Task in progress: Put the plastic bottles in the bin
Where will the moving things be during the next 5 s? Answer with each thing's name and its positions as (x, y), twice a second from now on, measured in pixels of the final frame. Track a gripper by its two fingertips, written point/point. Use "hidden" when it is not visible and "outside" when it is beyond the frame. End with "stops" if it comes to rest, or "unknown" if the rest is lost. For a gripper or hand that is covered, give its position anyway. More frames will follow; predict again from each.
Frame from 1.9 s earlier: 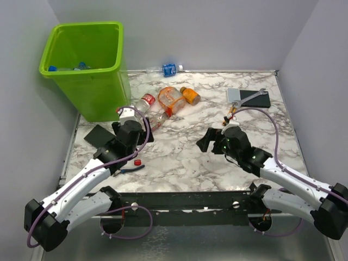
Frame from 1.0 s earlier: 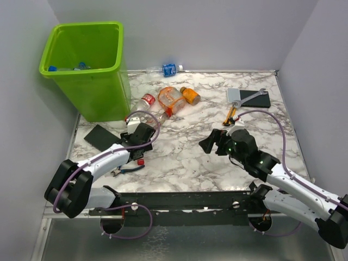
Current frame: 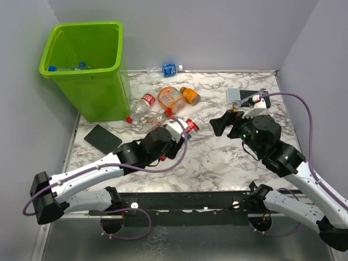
clear water bottle with red cap and red-blue label: (185, 134) (189, 155) (193, 151) (197, 142) (196, 148) (200, 152) (194, 152) (194, 148) (190, 143) (198, 135) (208, 121)
robot's left gripper: (173, 139)/(180, 145) (183, 151)/(182, 159) (189, 143)/(187, 161) (179, 141)/(189, 160) (173, 150)/(189, 154) (185, 146)/(199, 144) (189, 144)/(201, 142) (188, 145)/(199, 143) (183, 143)/(193, 141) (175, 137)/(190, 135) (165, 105)/(182, 104)
robot's right gripper: (211, 120)/(229, 119) (211, 137)/(229, 138) (211, 140)/(230, 141) (202, 133)/(221, 134) (202, 138)/(217, 141) (200, 149)/(213, 152) (201, 155)/(216, 157) (188, 164)/(205, 163) (188, 163)/(202, 164) (197, 161)/(207, 161) (200, 144)/(208, 139)

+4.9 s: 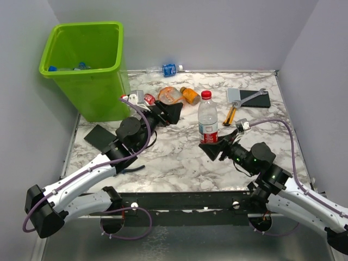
clear water bottle with red cap and red-blue label: (208, 120) (208, 126) (206, 127) (202, 125) (201, 125) (200, 125) (186, 98) hidden hidden (95, 67) (95, 67)
robot's left gripper: (165, 104)/(182, 103) (191, 91)/(204, 102) (192, 87)/(204, 103) (195, 82)/(206, 100) (201, 93)/(208, 104) (203, 99)/(206, 104) (190, 81)/(195, 85) (94, 7)/(104, 5) (65, 21)/(71, 16) (59, 33)/(78, 16) (144, 32)/(173, 26)
robot's right gripper: (200, 144)/(208, 139) (197, 149)/(202, 140) (197, 147)/(203, 138) (195, 148)/(201, 138) (194, 148)/(200, 138) (194, 148)/(201, 138) (196, 143)/(206, 129) (217, 138)/(229, 130) (212, 145)/(224, 140) (212, 148)/(225, 143) (215, 142)/(230, 139)

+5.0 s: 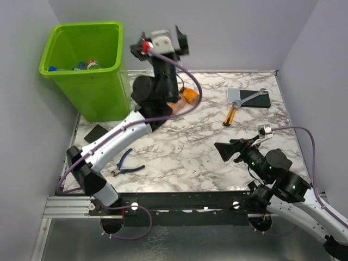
small clear bottle with wide red cap: hidden hidden hidden hidden hidden (173, 134) (187, 138) (197, 139) (205, 140) stops
robot's left gripper: (142, 31)/(172, 24) (154, 104)/(177, 108) (144, 121)/(163, 122) (151, 119)/(167, 125) (149, 119)/(163, 126) (158, 129)/(169, 132) (189, 149)/(199, 146) (191, 149)/(205, 142) (183, 143)/(198, 137) (149, 144)/(165, 139) (142, 148)/(158, 143)
robot's right gripper: (215, 142)/(230, 139) (203, 138)/(221, 139) (189, 130)/(205, 131) (202, 135)/(217, 135) (203, 138)/(218, 138) (207, 137)/(222, 137) (208, 149)/(223, 150) (208, 153)/(223, 155) (207, 154)/(224, 155) (195, 148)/(213, 146) (191, 153)/(207, 152)

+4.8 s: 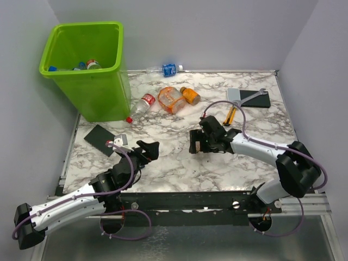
small clear bottle with wide red cap: (202, 142) (205, 133) (208, 125) (208, 128) (208, 129) (207, 129) (207, 129) (194, 110) (148, 69) (110, 41) hidden
robot's left gripper: (143, 147)/(158, 143) (143, 149)/(159, 145) (156, 127)/(175, 123) (202, 108)/(219, 116) (211, 116)/(224, 123) (206, 110)/(213, 113) (209, 112)/(214, 114) (198, 106)/(205, 108) (115, 28)/(127, 27) (73, 25)/(82, 19) (72, 46)/(79, 39)
robot's right gripper: (190, 151)/(207, 149) (196, 155)/(205, 154) (200, 139)/(208, 134) (200, 143)/(207, 136) (200, 145)/(206, 137) (199, 144)/(205, 136) (199, 145)/(205, 137) (195, 137)/(207, 127) (205, 136)/(217, 130) (204, 145)/(216, 143) (206, 147)/(219, 145)

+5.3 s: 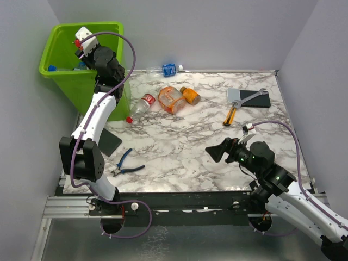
small orange bottle: (190, 96) (190, 96) (190, 96) (190, 96) (190, 96) (190, 96) (190, 96) (192, 100) (200, 117) (202, 121) (203, 123)
robot's left gripper: (78, 51)/(84, 45) (75, 47)/(92, 31) (131, 33)/(158, 27) (165, 94)/(185, 106) (155, 112)/(175, 118) (153, 116)/(172, 119) (152, 116)/(172, 119) (152, 116)/(172, 119) (153, 117)/(173, 119) (156, 118)/(175, 121) (157, 119)/(176, 122)
robot's right gripper: (206, 148)/(220, 146) (206, 148)/(220, 146) (205, 144)/(220, 143) (204, 135)/(221, 136) (197, 130)/(214, 133) (198, 105)/(212, 112) (190, 85)/(204, 88) (188, 97)/(198, 97) (196, 116)/(209, 119) (197, 126)/(213, 128) (199, 128)/(210, 128)

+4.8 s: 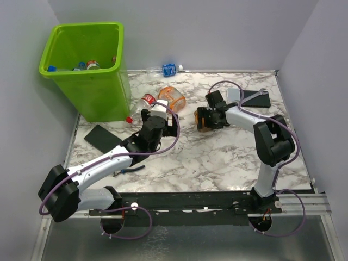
small orange bottle: (202, 121) (203, 124) (204, 127) (203, 129) (201, 130) (192, 127) (164, 87) hidden hidden hidden (108, 66)
robot's left gripper: (156, 118)/(176, 122) (157, 118)/(176, 121) (182, 113)/(197, 117) (197, 120)/(206, 123) (201, 119)/(205, 121) (194, 118)/(199, 121) (165, 78)/(174, 81) (105, 35)/(115, 32) (62, 45)/(70, 39) (73, 48)/(79, 41) (74, 42)/(89, 23)
robot's right gripper: (198, 129)/(212, 129) (200, 137)/(210, 136) (197, 140)/(203, 134) (197, 140)/(202, 134) (195, 143)/(200, 136) (193, 137)/(203, 127) (202, 131)/(216, 125) (206, 136)/(220, 133) (207, 138)/(221, 138) (203, 143)/(215, 144) (210, 142)/(223, 144)

